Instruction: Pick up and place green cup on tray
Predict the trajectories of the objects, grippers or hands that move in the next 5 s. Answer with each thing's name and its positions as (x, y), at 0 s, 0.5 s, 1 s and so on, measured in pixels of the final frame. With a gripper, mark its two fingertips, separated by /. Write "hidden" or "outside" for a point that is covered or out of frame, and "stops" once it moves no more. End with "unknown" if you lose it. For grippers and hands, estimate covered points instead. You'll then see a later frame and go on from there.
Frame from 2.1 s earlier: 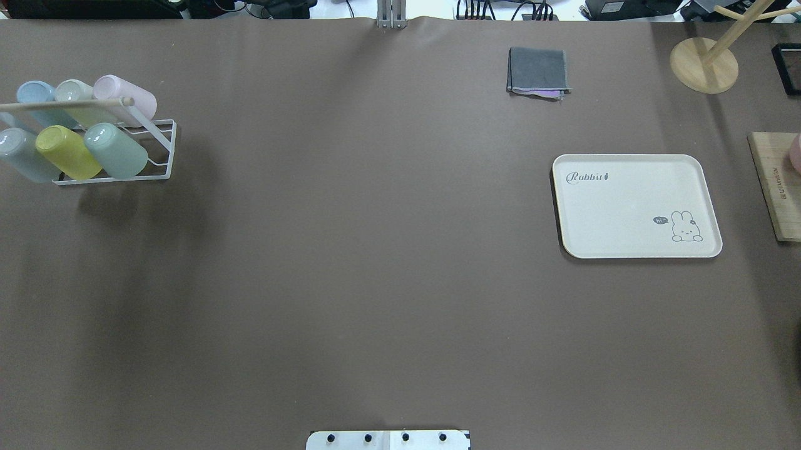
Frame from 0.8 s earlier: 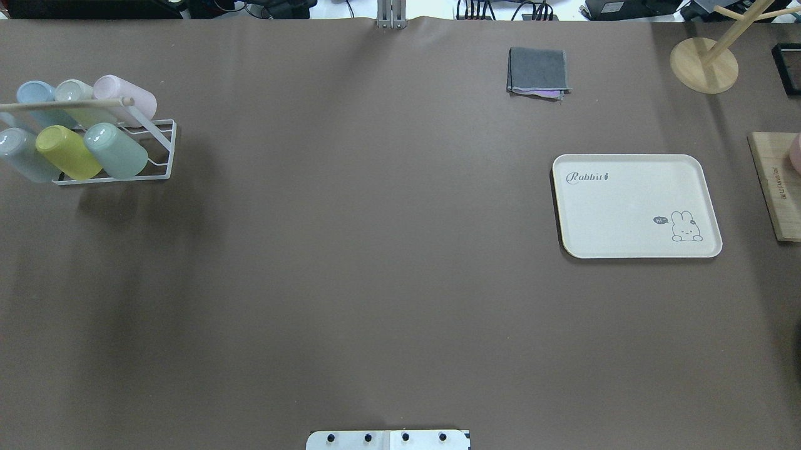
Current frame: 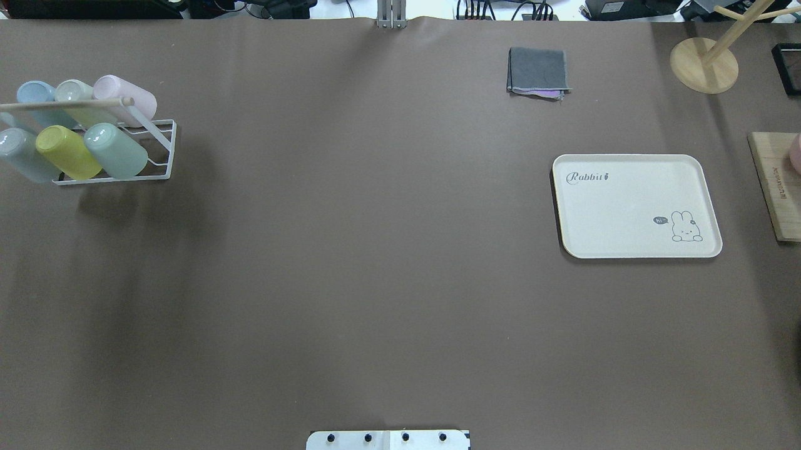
robot's left gripper: outside outside outside outside outside/(39, 141) (14, 110)/(48, 163) (58, 112)/(59, 171) (71, 110)/(41, 157) (83, 128)/(37, 157) (108, 152)/(60, 174) (129, 159)/(78, 176)

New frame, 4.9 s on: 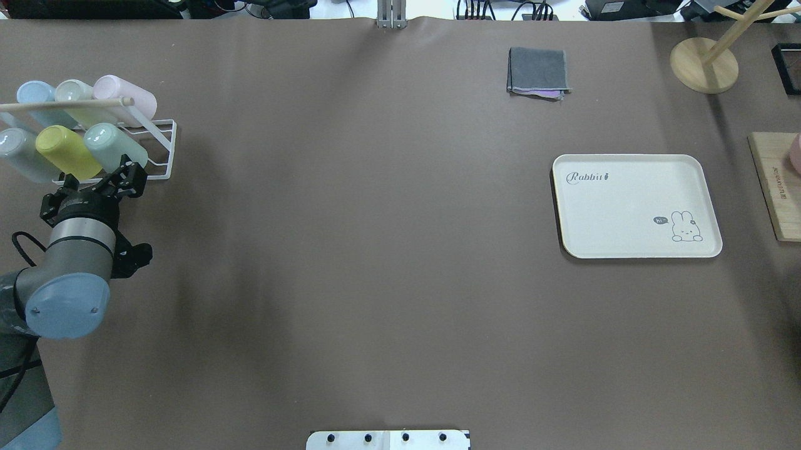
green cup: (116, 150) (116, 150) (116, 150) (115, 149) (114, 149) (113, 148) (114, 146) (116, 140) (114, 131) (107, 123) (92, 120)
white rabbit tray: (637, 206) (637, 206) (637, 206) (637, 206) (637, 206) (637, 206) (636, 207) (632, 206) (619, 196) (597, 184) (546, 171)
robot's left gripper: (126, 159)/(75, 176) (136, 158)/(84, 172) (140, 152)/(90, 167) (143, 144)/(94, 158) (138, 137)/(90, 152) (138, 137)/(90, 152) (145, 134)/(98, 149) (141, 131)/(105, 142) (138, 123)/(103, 132) (134, 115)/(98, 125) (118, 113)/(80, 123)
robot's right gripper: outside (796, 150)/outside (772, 158)/outside (719, 156)/(754, 157) (695, 171)/(728, 172) (688, 178)/(715, 179) (693, 183)/(704, 183) (697, 183)/(700, 183) (693, 179)/(695, 179) (666, 158)/(668, 158) (616, 148)/(618, 148)

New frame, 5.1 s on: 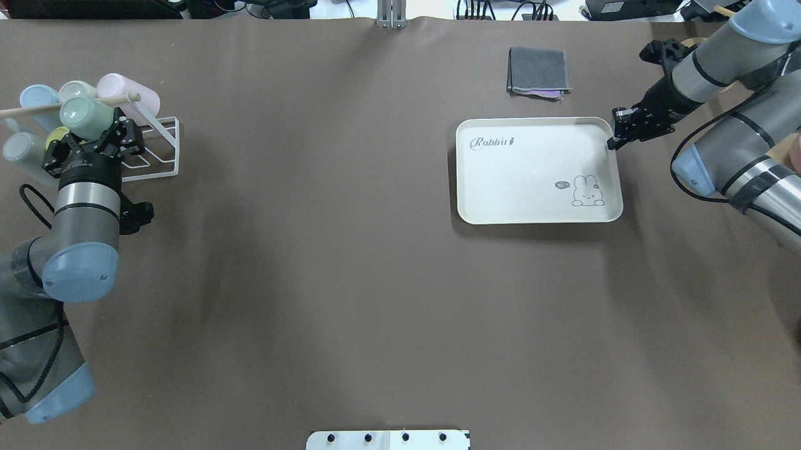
green cup: (90, 120) (67, 102) (57, 81) (90, 84) (175, 110) (227, 134) (275, 158) (320, 178) (347, 175) (375, 171) (377, 175)
white rabbit tray: (539, 170) (476, 168) (418, 176) (387, 181) (373, 199) (374, 207) (376, 214) stops
robot's left gripper: (118, 111)/(79, 121) (98, 92)/(58, 103) (83, 65)/(49, 81) (108, 57)/(105, 85) (173, 81)/(195, 119) (244, 138)/(266, 175) (297, 157)/(317, 189) (321, 163)/(340, 190) (353, 157)/(372, 183) (374, 161)/(393, 186) (375, 165)/(393, 190)
robot's right gripper: (609, 147)/(611, 148) (551, 145)/(553, 146) (492, 153)/(494, 153) (464, 160)/(466, 160) (450, 177)/(452, 177) (451, 193)/(453, 193) (454, 196)/(457, 196) (452, 195)/(464, 197) (453, 185)/(487, 190) (499, 174)/(538, 182) (538, 163)/(579, 170)

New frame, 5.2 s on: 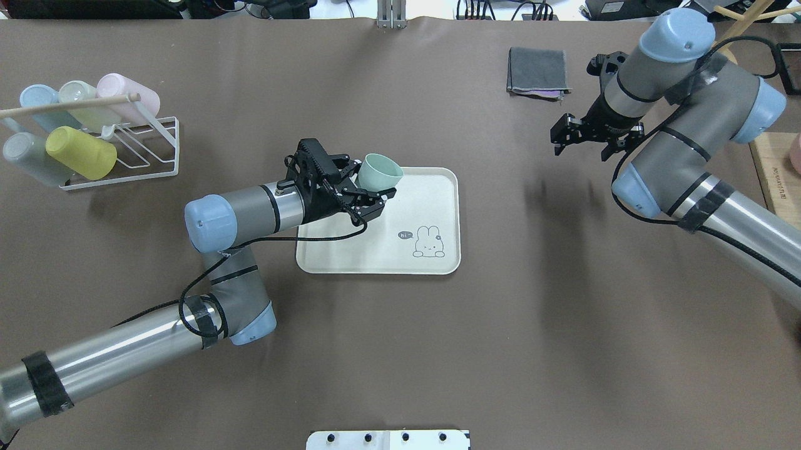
green cup: (378, 176) (383, 187) (387, 196) (390, 194) (384, 201) (373, 209) (373, 213) stops
robot's left gripper: (376, 167)/(394, 191) (381, 180)/(398, 205) (386, 186)/(403, 211) (389, 185)/(406, 210) (382, 181)/(405, 216) (375, 182)/(397, 218) (369, 180)/(392, 219) (395, 152)/(423, 196) (395, 94)/(433, 138) (276, 35)/(321, 71) (114, 1)/(170, 31)
robot's right gripper: (557, 153)/(599, 158) (620, 133)/(666, 133) (702, 132)/(751, 129) outside outside outside outside outside outside stops

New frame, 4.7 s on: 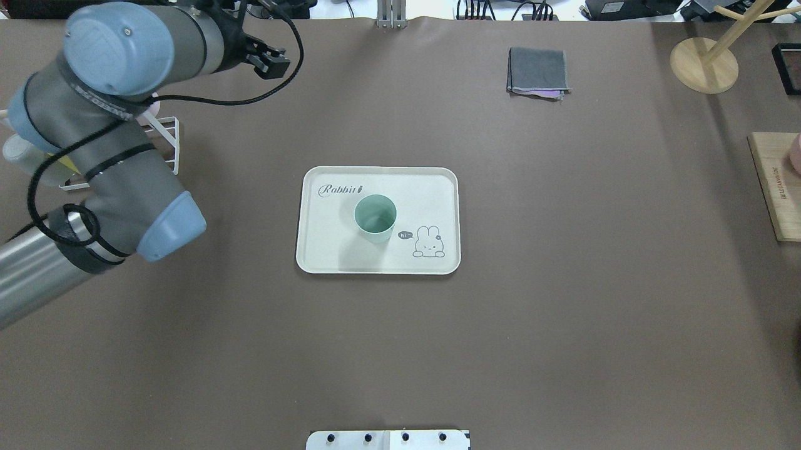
robot's left gripper: (232, 19)/(280, 54) (59, 12)/(116, 35) outside outside outside outside outside outside outside outside outside

